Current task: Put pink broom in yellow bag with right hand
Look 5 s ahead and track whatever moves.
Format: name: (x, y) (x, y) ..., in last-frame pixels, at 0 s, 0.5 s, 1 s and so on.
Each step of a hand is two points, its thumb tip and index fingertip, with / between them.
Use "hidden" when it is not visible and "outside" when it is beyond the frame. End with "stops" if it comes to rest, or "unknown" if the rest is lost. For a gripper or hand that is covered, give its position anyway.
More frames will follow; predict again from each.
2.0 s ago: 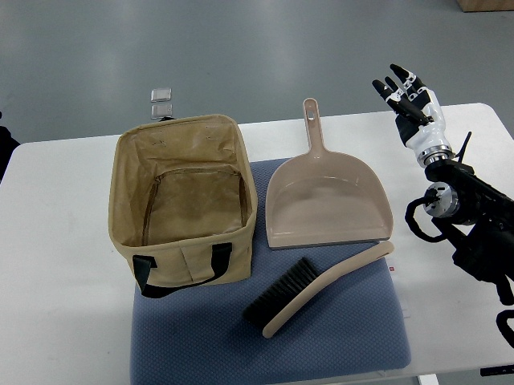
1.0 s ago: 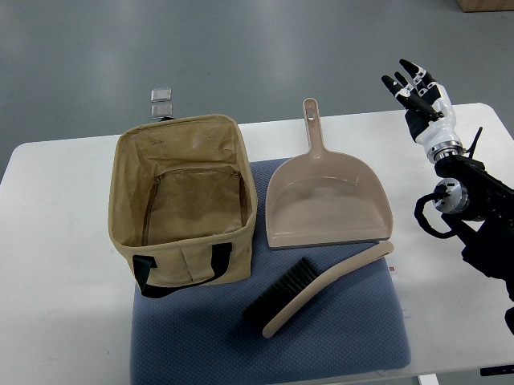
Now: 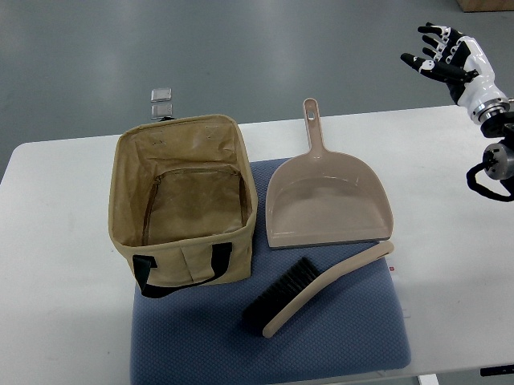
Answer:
white and black robot hand: (402, 56)/(418, 29) (394, 88)/(394, 55) (387, 164)/(361, 137) (384, 216)/(351, 197) (372, 257)/(339, 241) (357, 275)/(326, 257) (358, 274)/(328, 255) (359, 274)/(330, 256) (357, 272)/(329, 255) (352, 269)/(330, 258) (350, 264)/(330, 255)

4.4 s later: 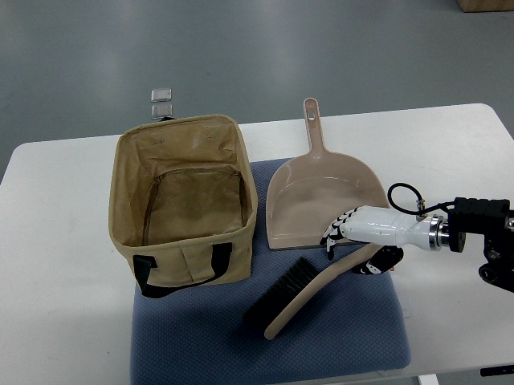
pink hand broom with black bristles: (312, 289) (311, 288) (309, 288) (308, 287) (312, 268) (324, 233) (326, 135) (238, 118) (194, 167) (184, 196) (188, 203)
white and black robot hand: (353, 270)/(330, 258) (350, 265)/(330, 255) (348, 260)/(330, 252) (345, 254)/(329, 249) (348, 235)/(332, 231) (366, 205)/(350, 199) (374, 109)/(358, 100) (285, 88)/(268, 80) (236, 131)/(219, 125) (223, 156)/(206, 151) (227, 153)/(207, 145)

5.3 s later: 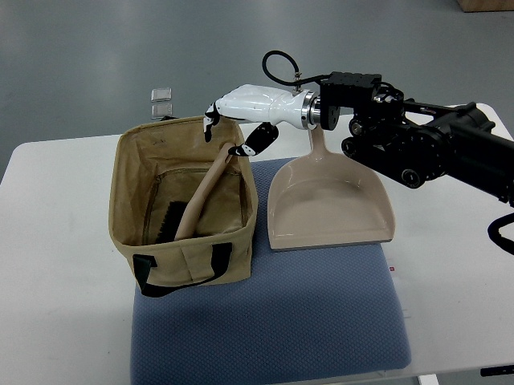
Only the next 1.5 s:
white and black robot hand: (229, 152)/(207, 141) (270, 129)/(261, 115) (311, 106)/(314, 89) (353, 83)/(368, 63)

